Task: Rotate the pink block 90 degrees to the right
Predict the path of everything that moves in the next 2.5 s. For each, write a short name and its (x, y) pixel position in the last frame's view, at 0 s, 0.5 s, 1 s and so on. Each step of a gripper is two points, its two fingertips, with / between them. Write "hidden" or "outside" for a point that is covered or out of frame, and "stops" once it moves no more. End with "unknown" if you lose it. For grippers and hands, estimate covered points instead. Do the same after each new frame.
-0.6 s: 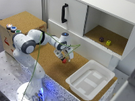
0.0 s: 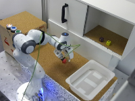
gripper: (70, 58)/(66, 54) (69, 58)/(64, 54) (69, 58)/(63, 56) (69, 59)/(62, 57) (68, 58)/(62, 57) (66, 58)/(63, 57)

